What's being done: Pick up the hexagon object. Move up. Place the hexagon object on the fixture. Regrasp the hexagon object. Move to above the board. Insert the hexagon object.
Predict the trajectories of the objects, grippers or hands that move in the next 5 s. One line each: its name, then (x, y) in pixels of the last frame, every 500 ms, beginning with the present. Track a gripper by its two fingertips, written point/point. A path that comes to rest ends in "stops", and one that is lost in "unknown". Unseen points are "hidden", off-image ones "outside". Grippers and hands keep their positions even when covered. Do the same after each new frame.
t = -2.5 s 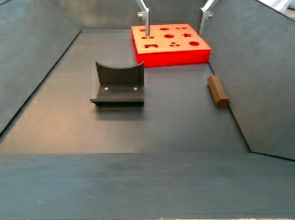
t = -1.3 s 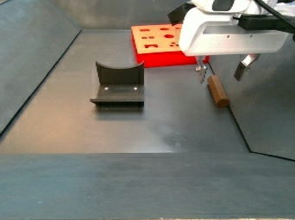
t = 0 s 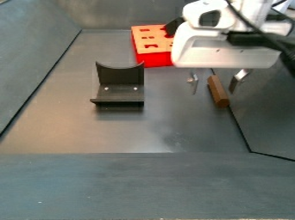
brown hexagonal peg: (218, 91) (218, 91) (216, 91) (203, 89) (200, 89) (195, 89) (193, 88) (195, 88) (197, 77) (199, 63) (204, 43)
gripper: (193, 93)/(227, 93) (192, 98)/(225, 96) (193, 95)/(225, 93) (179, 96)/(209, 95) (174, 100)/(205, 99) (186, 99)/(200, 98) (185, 97)/(199, 97) (189, 97)/(203, 97) (190, 86)/(205, 86) (192, 74)/(207, 74) (195, 56)/(211, 57)

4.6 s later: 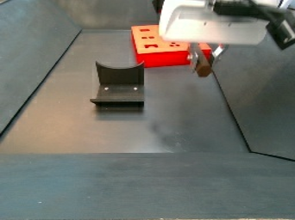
brown hexagonal peg: (200, 60) (205, 39) (211, 19) (198, 19) (184, 20) (171, 21) (158, 17) (146, 16) (131, 16) (120, 18) (120, 36)
gripper: (192, 71)/(207, 71) (196, 52)/(213, 52) (202, 30)/(220, 31) (191, 31)/(210, 32) (175, 32)/(194, 32) (162, 32)/(181, 32) (147, 29)/(166, 30) (135, 28)/(154, 28) (122, 28)/(141, 28) (111, 28)/(130, 28) (111, 44)/(129, 44)

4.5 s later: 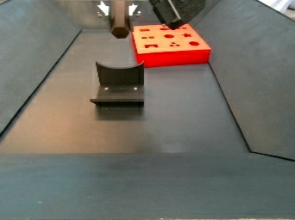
brown hexagonal peg: (120, 18) (120, 36) (121, 51) hidden hidden (121, 79) stops
gripper: (111, 28)/(130, 28) (111, 44)/(129, 44) (113, 68)/(129, 68) (112, 89)/(127, 88) (101, 84)/(134, 84) (96, 63)/(133, 63) (93, 36)/(132, 34) (97, 8)/(135, 5) stops

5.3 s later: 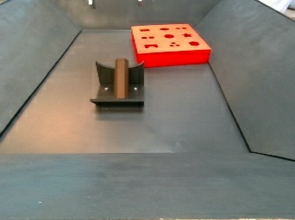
brown hexagonal peg: (121, 79) (121, 79) (121, 79) (121, 79) (121, 77) (120, 69) (118, 57) (116, 28) (114, 5) hidden hidden
gripper: (96, 7)/(138, 5) (96, 7)/(138, 4) (102, 38)/(140, 34) (104, 61)/(139, 59) (104, 74)/(137, 72) (111, 74)/(131, 73) (111, 53)/(126, 52) (108, 24)/(125, 23) outside outside outside

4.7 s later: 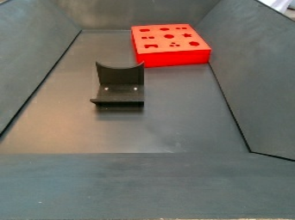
brown hexagonal peg: hidden hidden hidden hidden hidden hidden (192, 0) (193, 4) (200, 18) (200, 26) (199, 27)
gripper: outside outside outside outside outside outside outside outside (195, 15)/(207, 16) (194, 20)/(206, 21) (189, 22)/(201, 23)

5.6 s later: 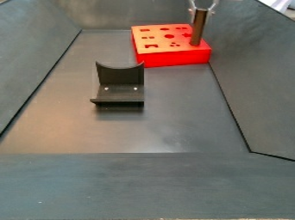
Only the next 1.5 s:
brown hexagonal peg: (198, 27) (197, 30) (195, 32) (194, 34)
gripper: (192, 21)/(204, 23) (194, 24)/(205, 26) (191, 25)/(202, 27) (185, 32)/(197, 34)

